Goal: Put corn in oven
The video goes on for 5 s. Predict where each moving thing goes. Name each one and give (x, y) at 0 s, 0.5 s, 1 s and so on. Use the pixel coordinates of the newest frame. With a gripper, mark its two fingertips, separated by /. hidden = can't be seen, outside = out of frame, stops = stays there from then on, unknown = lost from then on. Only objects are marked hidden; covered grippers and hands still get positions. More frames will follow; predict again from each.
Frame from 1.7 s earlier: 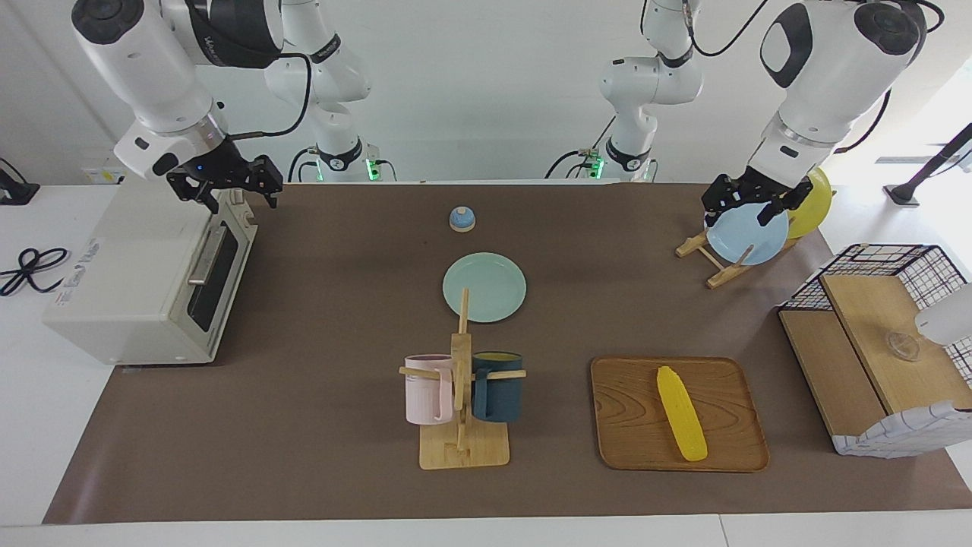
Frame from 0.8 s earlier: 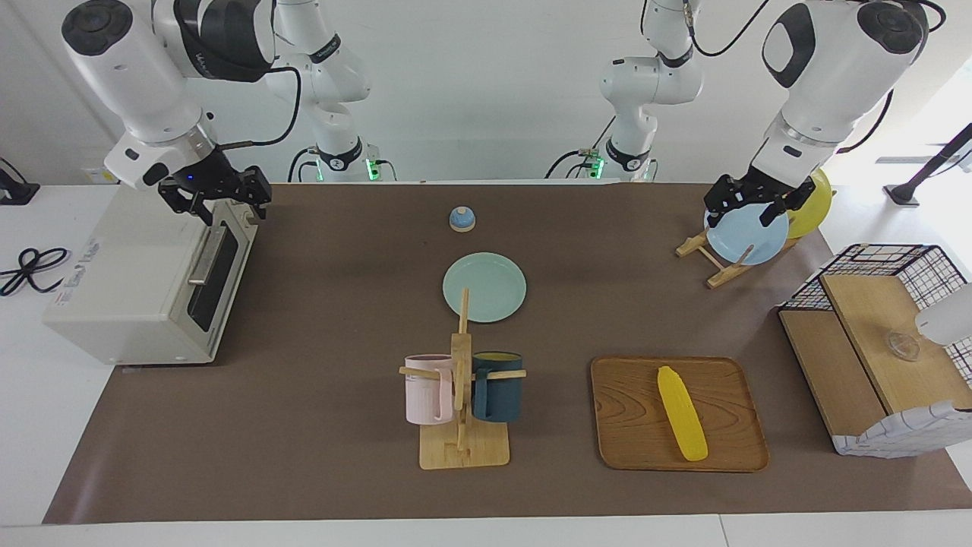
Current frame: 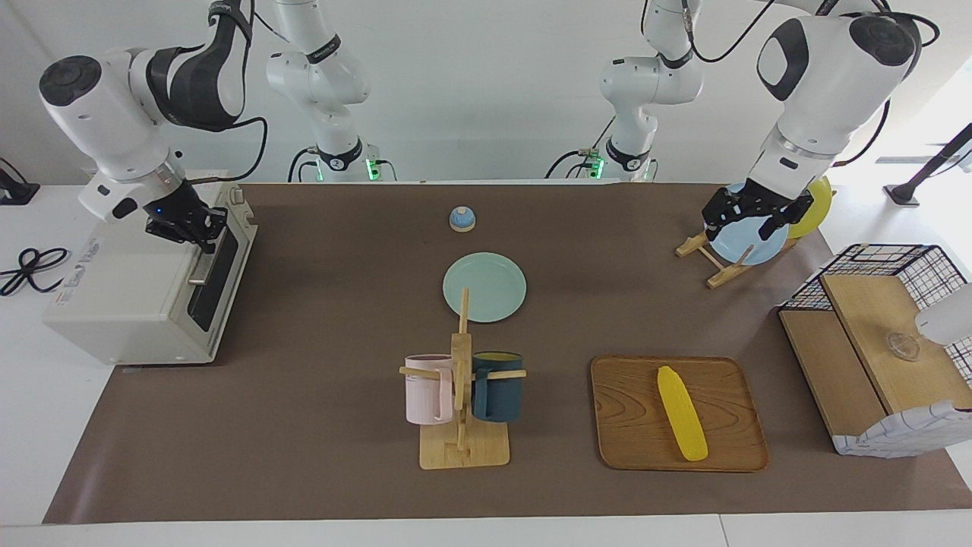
yellow corn cob: (682, 412) (682, 412) (682, 412) (682, 412) (682, 412) (683, 412) (681, 413) (678, 401) (666, 360) (607, 297) (541, 268)
toaster oven door: (217, 280) (217, 280) (217, 280) (224, 280) (231, 280) (235, 281) (237, 282) (249, 289) (265, 298) stops
robot's left gripper: (714, 237)/(763, 235) (684, 295)/(732, 295) (672, 348)/(720, 349) (669, 379)/(717, 380) (665, 406)/(712, 407) (665, 416)/(705, 418) (673, 419)/(699, 420) (664, 412)/(690, 413) (664, 364)/(692, 365) (591, 293)/(618, 294) (525, 266)/(550, 267)
robot's right gripper: (209, 250)/(210, 250) (201, 258)/(202, 258) (201, 259)/(202, 259) (228, 263)/(228, 263) (256, 282)/(257, 282) (274, 290)/(274, 290) (280, 293)/(280, 293) (291, 296)/(292, 296) (310, 297)/(310, 296) stops

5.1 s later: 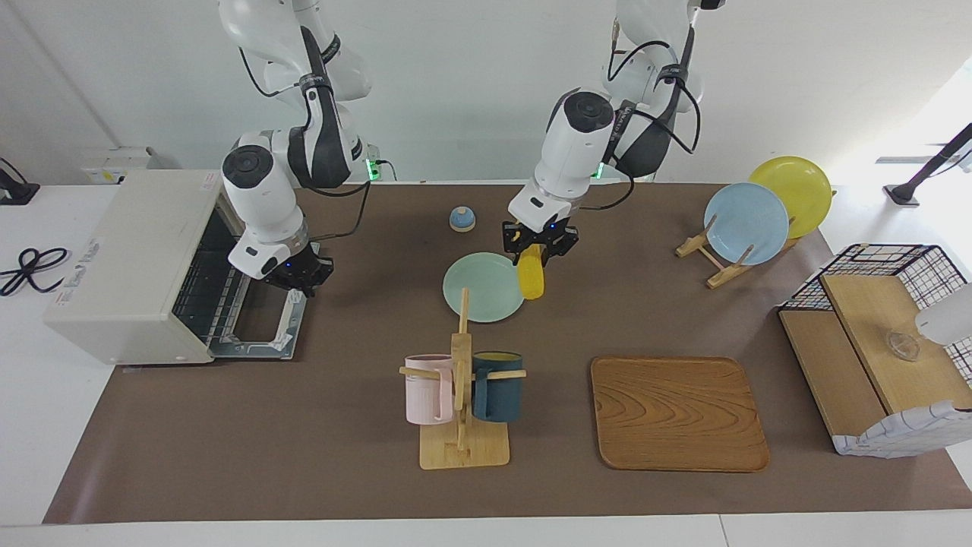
yellow corn cob: (530, 266) (511, 263) (495, 271) (490, 280) stops
robot's left gripper: (515, 265)/(540, 266) (496, 263)/(520, 265) (480, 274)/(502, 276) (475, 287)/(497, 288) (475, 291)/(497, 292) (476, 293)/(515, 294) (514, 288)/(557, 287) (602, 285)/(649, 283) (662, 280)/(711, 278) (690, 269)/(739, 266) (694, 258)/(744, 254)
robot's right gripper: (308, 295)/(311, 295) (308, 295)/(326, 292) (312, 293)/(342, 288) (309, 289)/(353, 282) (311, 288)/(355, 280) (311, 288)/(355, 280) (335, 281)/(378, 273) (405, 266)/(449, 259) (500, 272)/(541, 271) (514, 290)/(538, 289) (520, 288)/(522, 288)

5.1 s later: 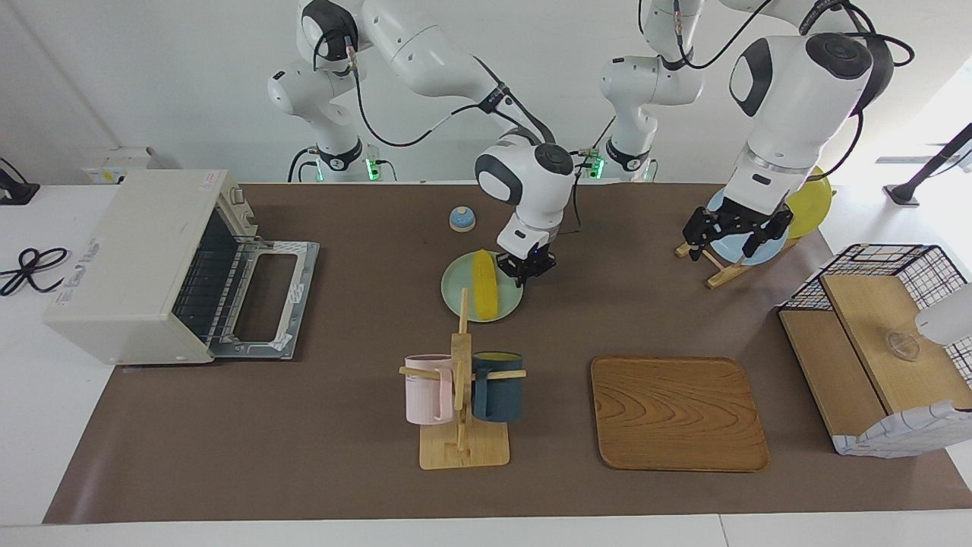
yellow corn cob: (484, 284) (433, 295) (361, 297) (270, 286) (212, 288) (202, 283) (209, 278) (227, 274) stops
pale green plate: (481, 287) (442, 296) (370, 298) (274, 287) (217, 289) (204, 283) (203, 280) (217, 280) stops
robot's left gripper: (697, 257)/(747, 253) (711, 246)/(760, 243) stops
robot's right gripper: (518, 287)/(520, 287) (482, 292)/(483, 292) (413, 294)/(414, 294) (320, 279)/(322, 279) (259, 284)/(261, 284) (247, 276)/(249, 276) (243, 274)/(254, 273) (258, 275)/(272, 274) (314, 266)/(321, 266) (328, 275)/(329, 275) (317, 273)/(318, 273)

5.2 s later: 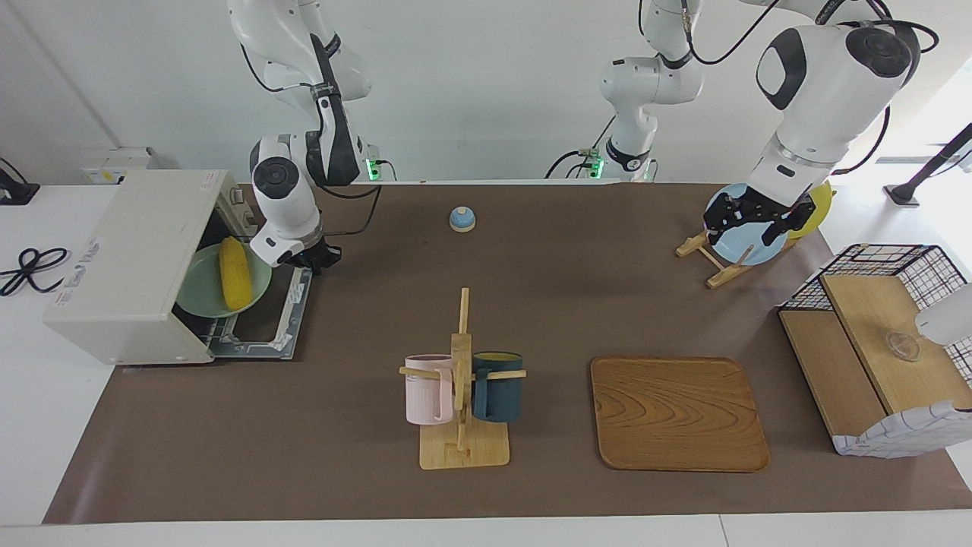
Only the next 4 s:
yellow corn cob: (234, 273) (216, 272) (198, 271) hidden hidden hidden hidden hidden hidden
pale green plate: (223, 280) (207, 278) (190, 277) hidden hidden hidden hidden hidden hidden
toaster oven door: (266, 299) (249, 290) (233, 281) (222, 280) stops
robot's right gripper: (317, 273)/(317, 273) (296, 258)/(297, 258) (247, 243)/(248, 243) (227, 238)/(228, 238) (208, 234)/(217, 233) (215, 223)/(247, 217) (204, 217)/(260, 205) (209, 214)/(264, 204) (212, 212)/(268, 202)

